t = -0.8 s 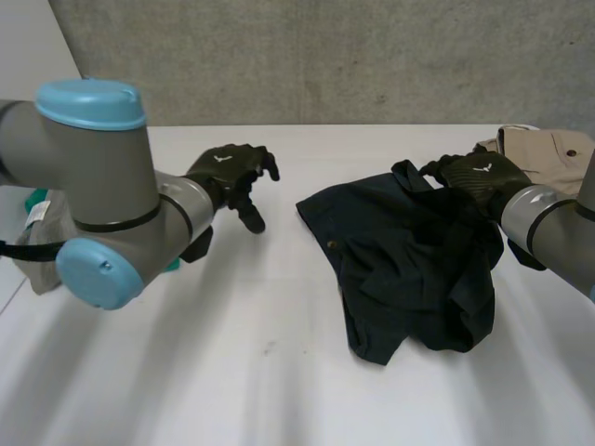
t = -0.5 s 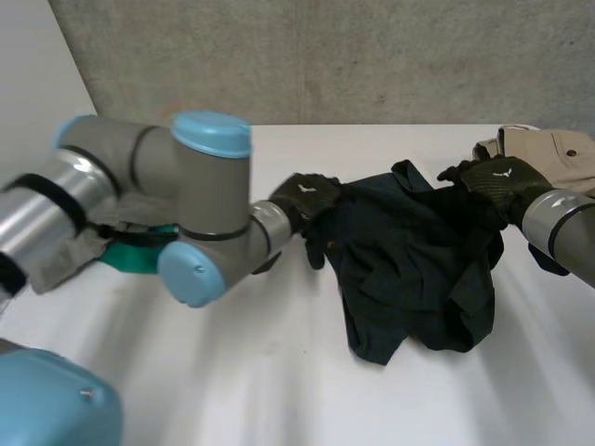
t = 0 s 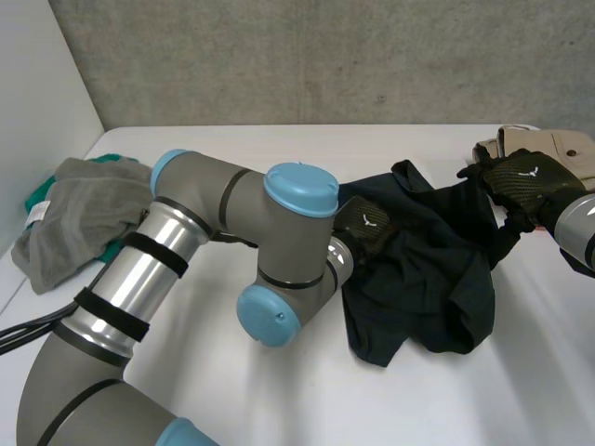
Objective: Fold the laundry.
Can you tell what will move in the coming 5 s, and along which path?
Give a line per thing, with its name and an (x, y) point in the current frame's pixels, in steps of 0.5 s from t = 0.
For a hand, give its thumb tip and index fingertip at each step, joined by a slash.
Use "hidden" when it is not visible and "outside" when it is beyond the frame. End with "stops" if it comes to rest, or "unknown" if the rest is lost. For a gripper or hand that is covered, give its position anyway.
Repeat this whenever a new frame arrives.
dark navy shorts: (407, 257) (330, 163) (299, 168) (322, 260) (322, 257) (293, 251) (232, 249) (231, 248) (233, 241) (258, 222) (276, 183)
left robot hand: (376, 261)/(392, 243) outside outside (307, 274)/(343, 210) (278, 285)/(294, 262) (234, 243)/(247, 223) (153, 207)/(174, 173) (138, 258)/(166, 210) (168, 311)/(188, 283) (201, 310)/(218, 290) outside
right robot hand: (494, 256)/(458, 175) (488, 243)/(457, 160) (502, 228)/(470, 147) (494, 227)/(444, 159) (446, 245)/(385, 188) (429, 259)/(378, 194) (371, 267)/(329, 210) (346, 238)/(321, 210) (344, 182)/(320, 154) (364, 172)/(348, 144) outside

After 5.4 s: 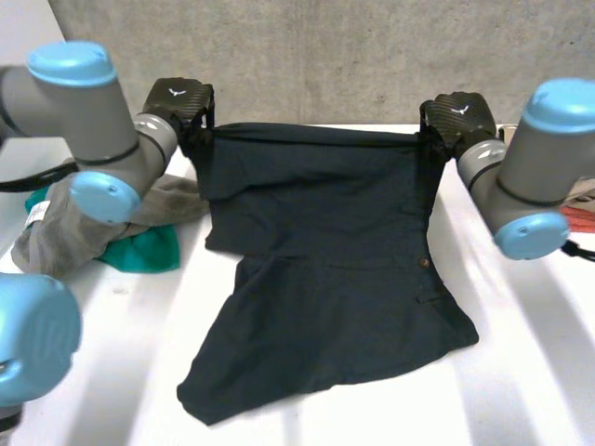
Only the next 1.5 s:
dark navy shorts: (321, 265) (321, 283) stops
left robot hand: (201, 147)/(210, 127) (182, 125)/(191, 46) (187, 368)/(218, 302) (193, 402)/(221, 368)
right robot hand: (437, 155)/(425, 133) (438, 164)/(419, 91) (461, 324)/(419, 256) (467, 337)/(430, 297)

